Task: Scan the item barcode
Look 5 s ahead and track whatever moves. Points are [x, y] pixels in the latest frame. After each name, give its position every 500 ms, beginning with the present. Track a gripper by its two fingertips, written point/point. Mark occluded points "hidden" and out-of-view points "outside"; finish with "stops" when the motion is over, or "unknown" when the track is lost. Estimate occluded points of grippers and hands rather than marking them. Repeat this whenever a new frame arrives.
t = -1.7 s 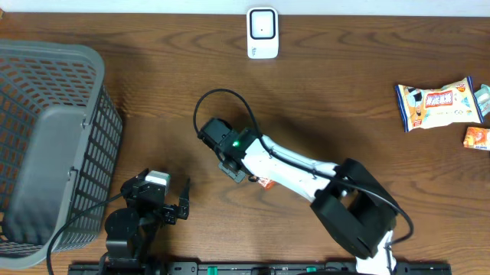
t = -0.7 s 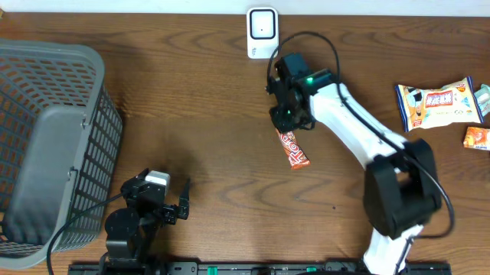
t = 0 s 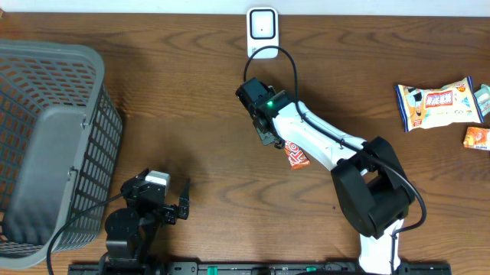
red candy bar: [288, 139] [294, 142] [286, 154] [258, 172] [240, 177] [240, 177] [240, 177] [254, 167] [276, 147] [290, 138] [293, 139]
robot's right gripper: [277, 130]/[286, 125] [276, 137]/[285, 133] [293, 149]/[293, 149] [257, 159]/[257, 159] [245, 164]/[256, 158] [232, 189]/[258, 168] [229, 180]/[244, 167] [250, 174]/[250, 174] [280, 143]/[280, 143] [285, 136]/[294, 134] [277, 121]/[309, 114]

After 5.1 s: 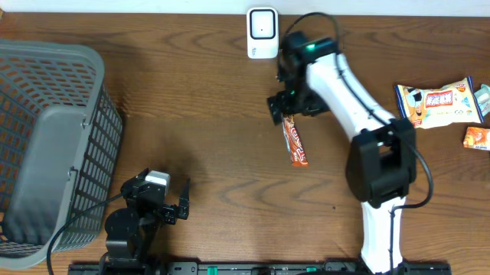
red candy bar: [293, 139] [293, 139] [293, 139] [305, 140] [292, 137] [278, 134] [265, 131] [260, 138] [256, 145] [251, 151] [252, 153]
robot's right gripper: [275, 122]/[309, 115] [273, 136]/[303, 127] [284, 134]/[311, 128] [305, 136]/[305, 136] [281, 136]/[281, 136] [258, 129]/[258, 129] [256, 125]/[256, 125] [248, 132]/[248, 132] [248, 142]/[248, 142] [242, 149]/[242, 149] [244, 152]/[244, 152]

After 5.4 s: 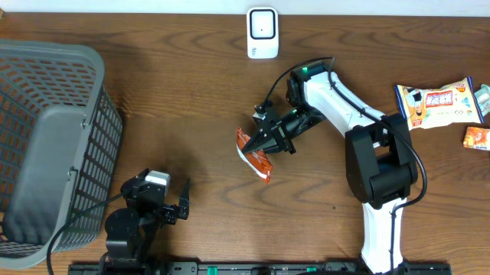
red candy bar: [253, 156] [252, 152] [267, 158] [295, 149] [308, 109] [301, 53] [289, 20] [266, 18] [285, 29] [357, 61] [424, 107]
robot's right gripper: [244, 153]/[244, 153] [244, 149]/[244, 149] [260, 157]/[260, 157] [283, 151]/[283, 151] [301, 112]/[301, 112] [298, 45]/[298, 45] [283, 8]/[283, 8] [262, 11]/[262, 11] [270, 14]/[270, 14] [372, 49]/[372, 49] [434, 105]/[434, 105]

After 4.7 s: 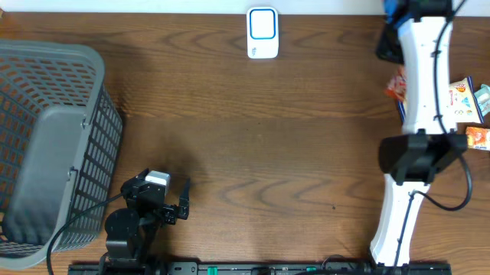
red candy bar: [400, 79] [439, 125] [442, 128] [432, 120] stops
cream snack bag with blue edges: [439, 105] [439, 105] [433, 100] [423, 93] stops
robot's right gripper: [409, 62]/[409, 62] [443, 126]/[443, 126] [447, 126]/[447, 126] [448, 92]/[485, 110] [463, 42]/outside outside outside [488, 147]/outside [409, 157]/[474, 149] [382, 149]/[434, 142] [368, 146]/[412, 146]

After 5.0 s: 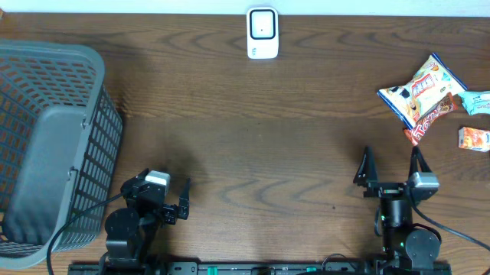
robot's left gripper: [149, 170]/[188, 180] [149, 170]/[188, 180] [149, 170]/[188, 180] [149, 170]/[188, 180] [146, 165]/[186, 174] [134, 154]/[176, 159] stops
robot's right gripper: [368, 146]/[412, 146] [360, 154]/[401, 156] stops

